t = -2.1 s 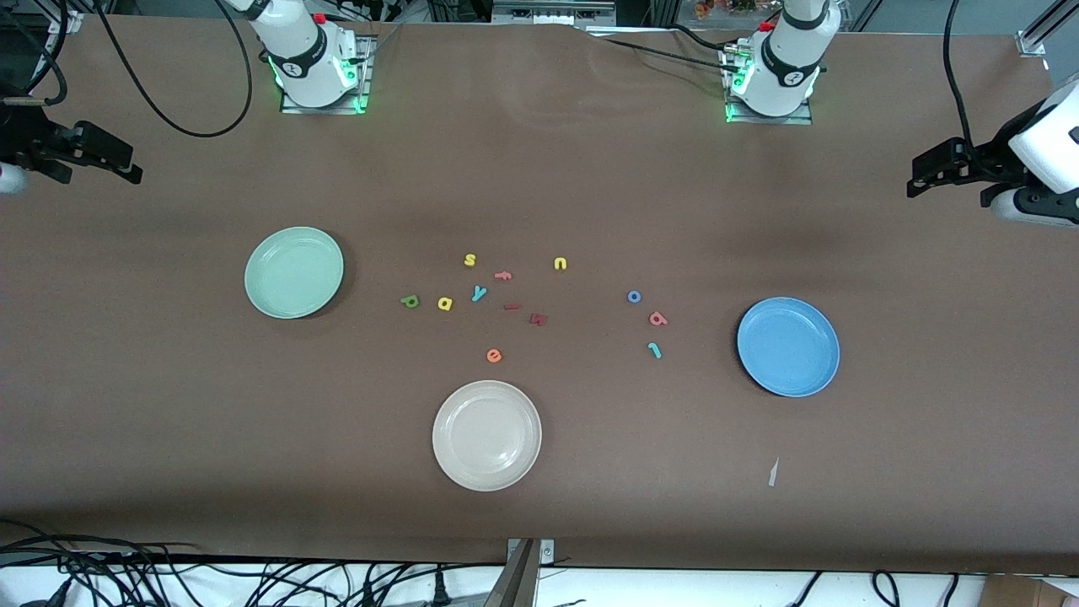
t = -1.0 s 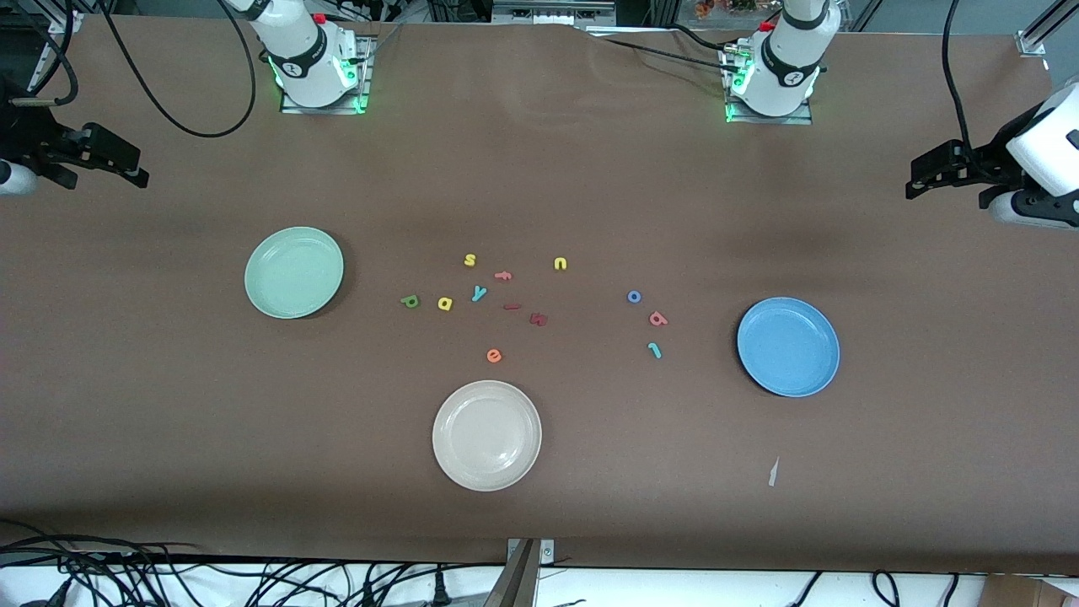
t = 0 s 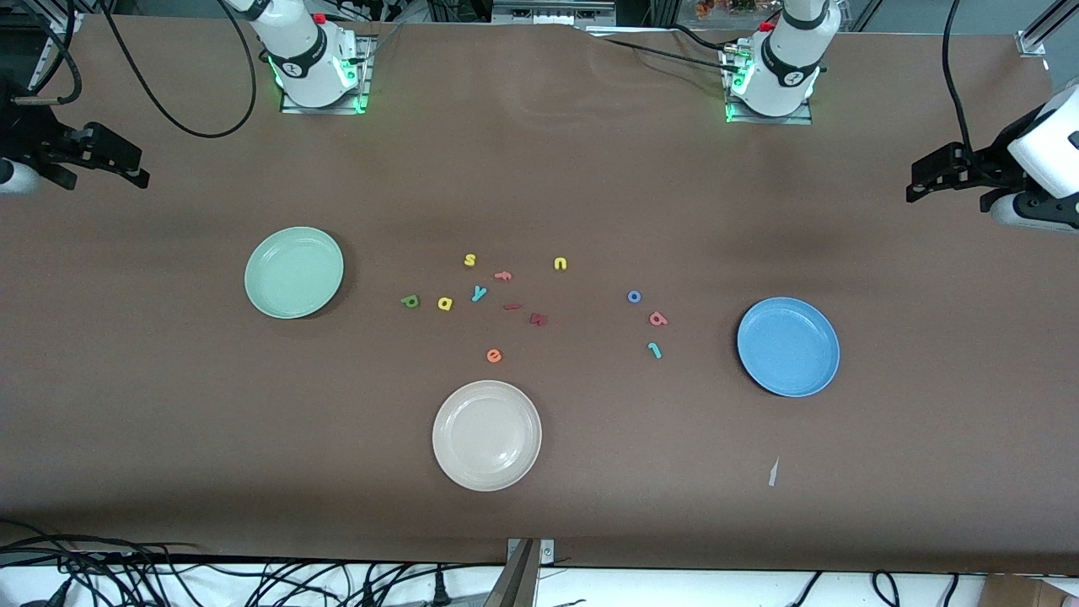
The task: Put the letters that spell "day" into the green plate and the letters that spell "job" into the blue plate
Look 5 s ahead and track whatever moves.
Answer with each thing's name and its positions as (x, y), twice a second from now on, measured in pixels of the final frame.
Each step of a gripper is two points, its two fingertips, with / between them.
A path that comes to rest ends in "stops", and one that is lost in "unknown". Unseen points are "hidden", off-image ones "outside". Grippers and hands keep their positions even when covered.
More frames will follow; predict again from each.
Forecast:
robot's left gripper: (905, 197)/(973, 204) (904, 197)/(972, 205) (899, 197)/(968, 205) (890, 196)/(959, 205) stops

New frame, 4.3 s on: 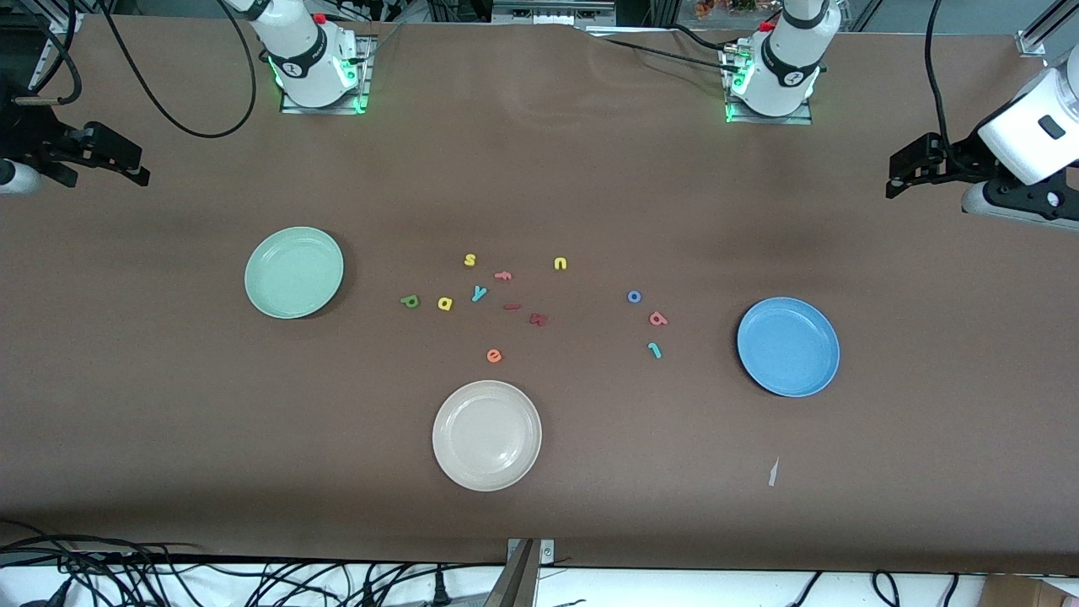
robot's left gripper: (884, 195)/(954, 206) (883, 195)/(954, 206) (883, 195)/(953, 206) (883, 195)/(953, 206) (883, 195)/(953, 206) (882, 195)/(952, 206) (882, 195)/(952, 207) (882, 195)/(952, 207) (882, 195)/(952, 207) (893, 207)/(962, 216) (855, 234)/(915, 242)
robot's right gripper: (79, 181)/(145, 180) (79, 181)/(145, 180) (80, 181)/(146, 180) (97, 188)/(162, 186) (135, 188)/(198, 192) (238, 239)/(295, 248) (378, 259)/(425, 275) (407, 270)/(448, 287) (419, 286)/(452, 300) (427, 294)/(457, 306) (431, 298)/(453, 307)

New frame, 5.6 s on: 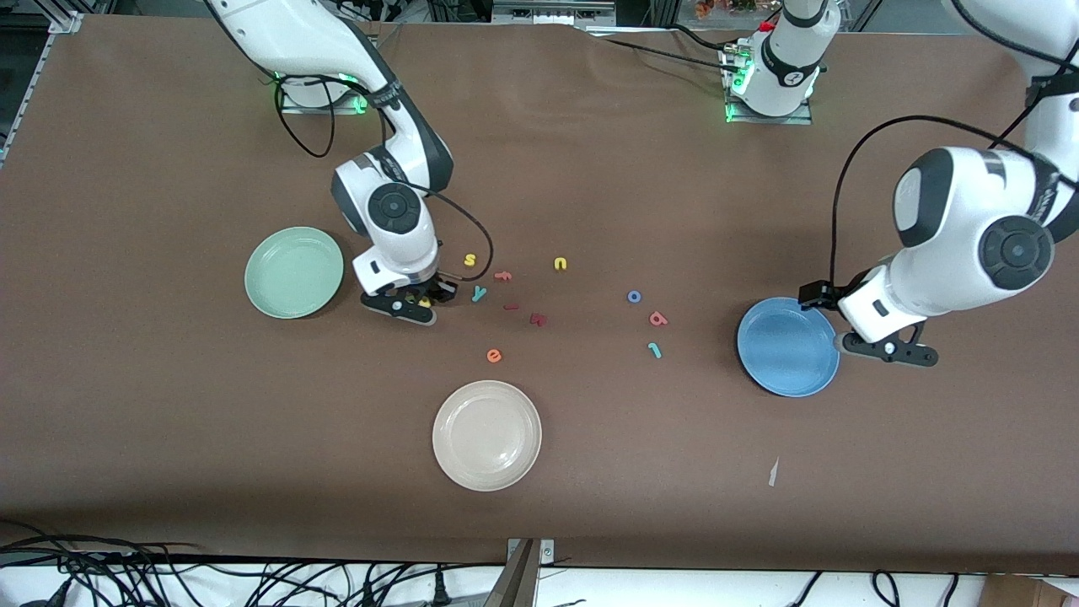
yellow letter d: (425, 302) hidden (308, 285) (308, 285) (308, 285) (308, 285) (308, 285) (308, 285) (308, 285) hidden (308, 285)
green letter a: hidden (410, 302) (410, 302) (410, 302) (410, 302) (410, 302) (410, 302) (410, 302) (384, 302) (341, 295) (314, 278)
red letter b: (658, 319) (658, 319) (658, 319) hidden hidden hidden hidden hidden hidden hidden (789, 351)
robot's left gripper: (805, 299)/(858, 308) (737, 315)/(785, 329) (682, 312)/(726, 330) (654, 314)/(696, 329) (646, 307)/(687, 320) (642, 304)/(683, 317) (647, 305)/(677, 315) (645, 305)/(675, 314) (650, 309)/(667, 315) (668, 322)/(686, 328) (781, 338)/(800, 344)
robot's right gripper: (418, 298)/(430, 302) (312, 286)/(326, 286) (289, 277)/(323, 279) (349, 281)/(395, 281) (368, 285)/(410, 292) (387, 297)/(424, 309) (396, 296)/(426, 313) (403, 299)/(418, 308) (396, 302)/(406, 308) (323, 287)/(335, 291) (289, 263)/(310, 267)

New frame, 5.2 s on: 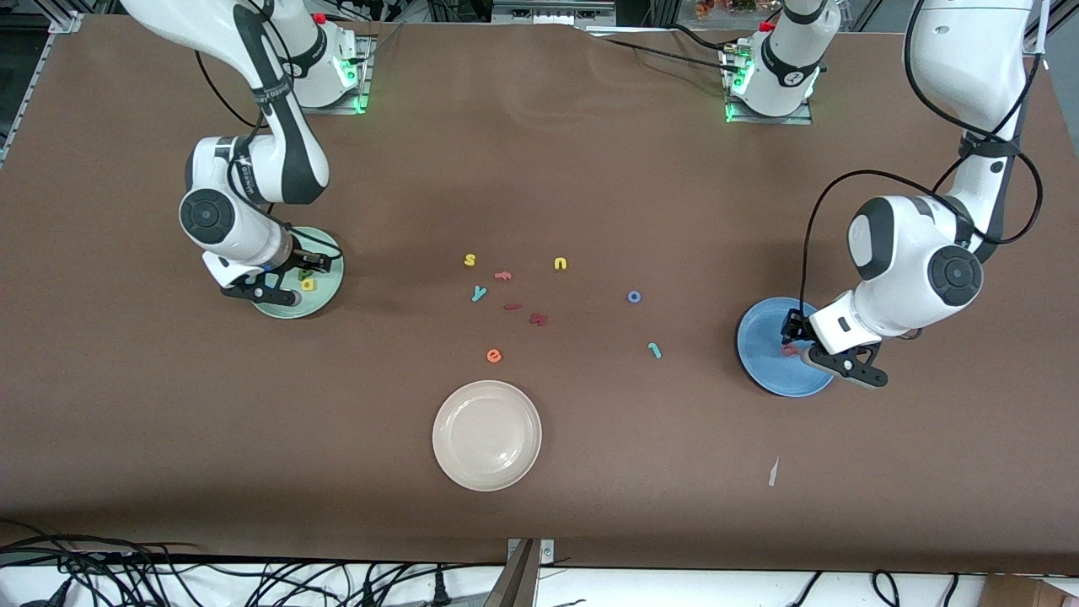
robot's left gripper: (786, 332)/(810, 341) (714, 329)/(749, 341) (661, 344)/(695, 350) (641, 337)/(674, 341) (638, 336)/(669, 339) (644, 338)/(675, 339) (648, 339)/(673, 339) (653, 340)/(668, 340) (657, 342)/(664, 343) (738, 352)/(745, 352) (764, 321)/(782, 325)
robot's right gripper: (288, 263)/(320, 269) (338, 274)/(385, 279) (407, 296)/(448, 314) (449, 286)/(481, 309) (459, 282)/(489, 303) (469, 287)/(487, 302) (470, 288)/(487, 302) (475, 293)/(484, 300) (438, 292)/(449, 299) (335, 270)/(348, 274) (283, 255)/(297, 255)

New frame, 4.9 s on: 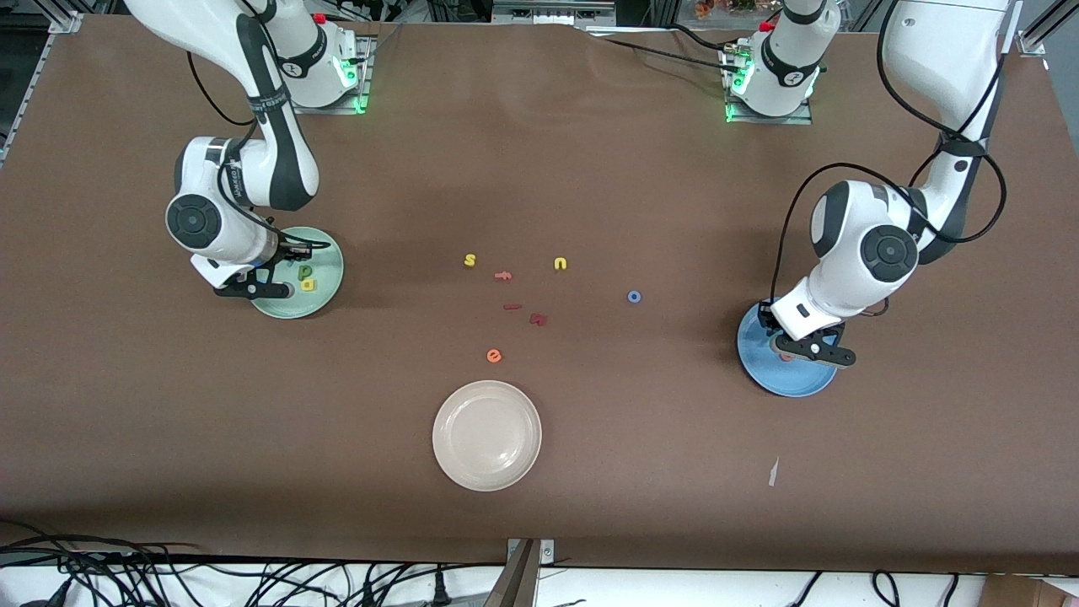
blue letter o: (634, 297) hidden hidden hidden hidden hidden hidden hidden hidden hidden (796, 341)
robot's left gripper: (770, 323)/(784, 326) (710, 310)/(743, 317) (643, 293)/(675, 298) (624, 287)/(655, 294) (621, 282)/(651, 289) (622, 282)/(651, 289) (625, 284)/(649, 289) (631, 288)/(648, 292) (645, 302)/(658, 305) (758, 321)/(773, 324) (775, 306)/(807, 314)
robot's right gripper: (283, 256)/(296, 257) (264, 259)/(306, 259) (210, 288)/(266, 284) (176, 252)/(241, 245) (127, 234)/(190, 224) (108, 210)/(177, 200) (100, 204)/(166, 197) (95, 204)/(161, 197) (89, 207)/(156, 202) stops

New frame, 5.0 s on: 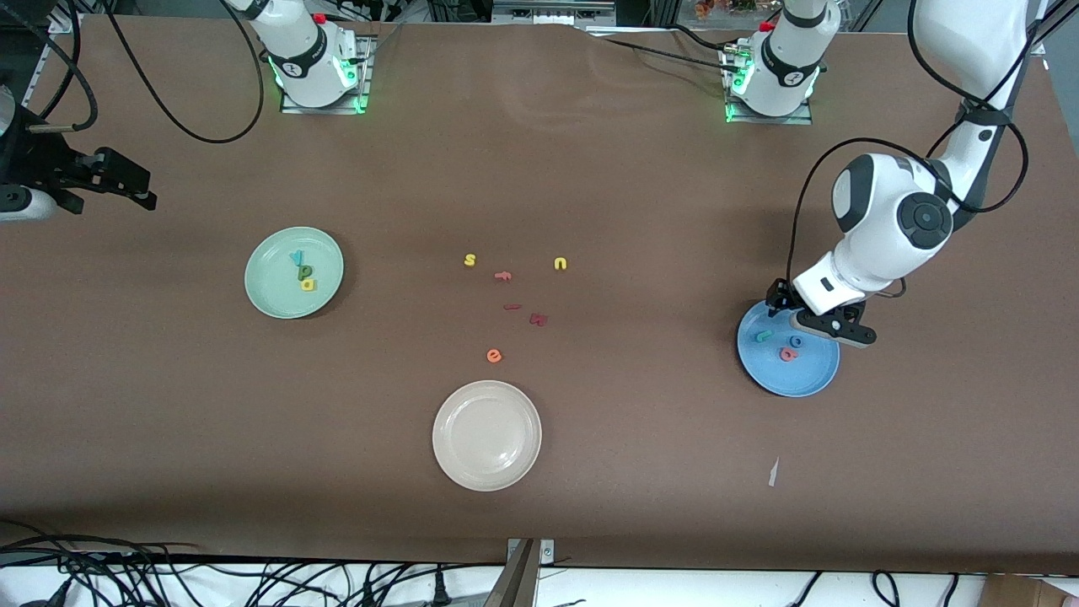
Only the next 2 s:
robot's left gripper: (774, 305)/(807, 314) (793, 285)/(844, 297) (840, 227)/(900, 239) (897, 175)/(968, 187) (896, 196)/(967, 202)

